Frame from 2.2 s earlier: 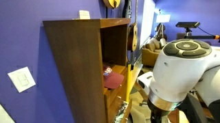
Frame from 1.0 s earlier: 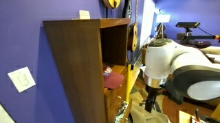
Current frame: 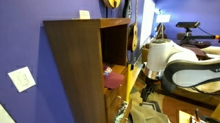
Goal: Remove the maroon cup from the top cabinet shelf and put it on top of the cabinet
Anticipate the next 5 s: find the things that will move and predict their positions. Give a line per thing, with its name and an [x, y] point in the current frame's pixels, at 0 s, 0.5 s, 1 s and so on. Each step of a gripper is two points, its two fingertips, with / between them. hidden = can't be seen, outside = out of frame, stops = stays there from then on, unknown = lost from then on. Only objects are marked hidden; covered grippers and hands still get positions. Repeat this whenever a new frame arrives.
maroon baseball cap: [110, 77] [110, 77] [110, 77] [110, 77] [110, 77] [110, 77] [109, 76] [106, 76] [106, 69] [111, 61] [119, 57]
gripper: [152, 92]/[145, 101] [149, 88]/[142, 91] [142, 90]/[135, 88] [140, 89]/[133, 86] [134, 83]/[128, 77] [126, 82]/[121, 75] [120, 84]/[116, 80] [116, 78]/[115, 77] [115, 70]/[115, 69] [122, 62]/[122, 61] [130, 59]/[130, 58]

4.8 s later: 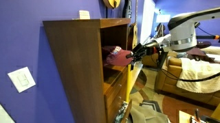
maroon baseball cap: [115, 57] [124, 56] [132, 51] [137, 52] [143, 42] [150, 24] [149, 3] hidden [120, 1] [115, 4] [117, 8]
gripper: [127, 59]/[127, 58] [137, 58]/[137, 57] [144, 51]/[144, 50] [147, 53]/[147, 52] [152, 42]/[152, 41] [163, 25]/[163, 23] [165, 2]/[165, 0] outside outside outside [133, 0]/outside

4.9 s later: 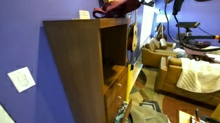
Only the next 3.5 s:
maroon baseball cap: [117, 8] [118, 9] [118, 10] [113, 10] [109, 11] stops
gripper: outside [141, 6]/outside [141, 11]/outside [136, 10]/outside [131, 16]/[125, 1] [135, 20]/[128, 8] [149, 14]/[144, 5] [162, 9]/[160, 3]

